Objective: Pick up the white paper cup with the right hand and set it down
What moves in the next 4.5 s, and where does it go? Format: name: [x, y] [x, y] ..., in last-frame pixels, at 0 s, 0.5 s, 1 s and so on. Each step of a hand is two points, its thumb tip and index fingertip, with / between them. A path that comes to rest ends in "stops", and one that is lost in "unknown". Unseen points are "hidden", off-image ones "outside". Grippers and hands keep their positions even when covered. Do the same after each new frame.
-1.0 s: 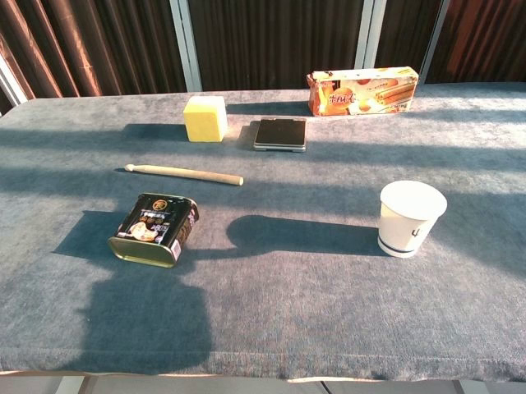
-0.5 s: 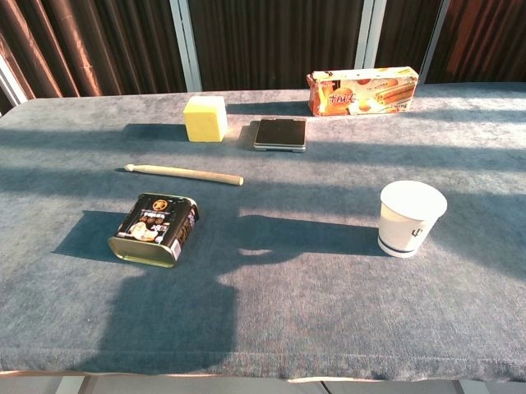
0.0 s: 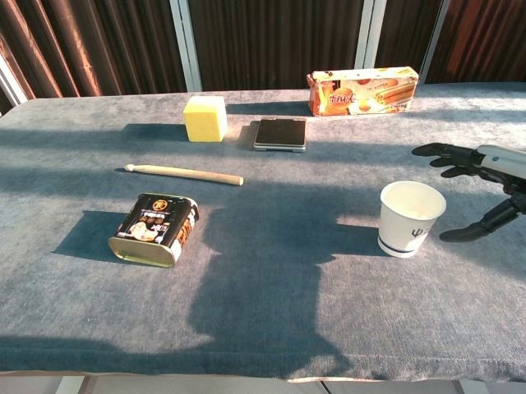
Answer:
white paper cup: [408, 218] [413, 210] [433, 190] [439, 208] [436, 220] [439, 216] [449, 181] [456, 180] [450, 215] [450, 215]
five-fingered robot hand: [441, 236]/[413, 152] [420, 228]/[408, 173] [440, 210]/[427, 164] [457, 228]/[427, 183] [462, 240]/[424, 194] [461, 234]/[435, 192] [477, 178]/[436, 146] [478, 173]/[432, 165] [472, 204]/[423, 193] [487, 195]/[393, 145]

